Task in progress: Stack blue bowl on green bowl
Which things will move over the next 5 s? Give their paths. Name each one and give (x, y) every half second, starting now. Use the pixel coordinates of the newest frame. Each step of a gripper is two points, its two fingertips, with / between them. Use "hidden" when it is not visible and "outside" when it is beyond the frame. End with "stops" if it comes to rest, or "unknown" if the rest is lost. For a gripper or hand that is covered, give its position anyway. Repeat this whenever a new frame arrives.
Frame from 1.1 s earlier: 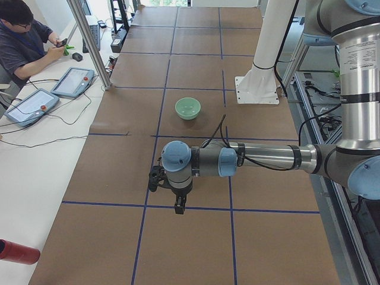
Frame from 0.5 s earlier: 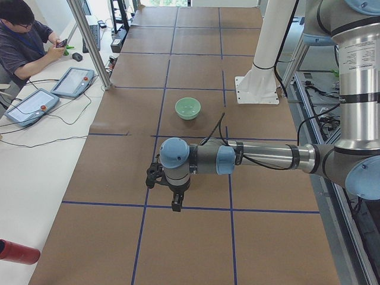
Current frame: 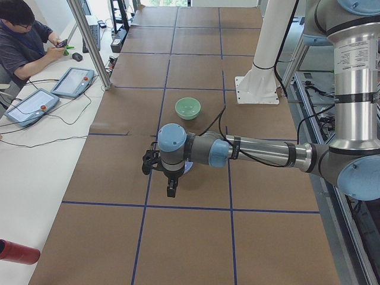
blue bowl: (178, 165) (178, 165) (178, 165) (178, 165) (178, 159) (178, 138) (178, 117) (178, 104) (180, 103) (183, 104) (185, 105)
robot gripper: (171, 197)/(172, 194) (174, 192)/(175, 187) (178, 187)/(178, 180) (180, 181)/(180, 176) (182, 171)/(182, 169) (183, 149)/(183, 146) (185, 126)/(185, 123) (185, 112)/(185, 110) (188, 110)/(187, 108) (191, 110)/(190, 109) (193, 112)/(191, 109)

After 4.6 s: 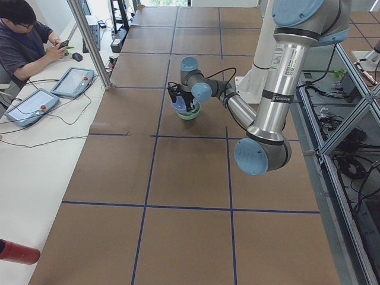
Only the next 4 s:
robot gripper: (191, 110)/(190, 109) (193, 113)/(191, 109) (195, 115)/(191, 110) (190, 133)/(187, 127) (179, 162)/(178, 157) (169, 191)/(170, 187) (171, 212)/(172, 207) (175, 219)/(176, 214) (175, 219)/(176, 214)

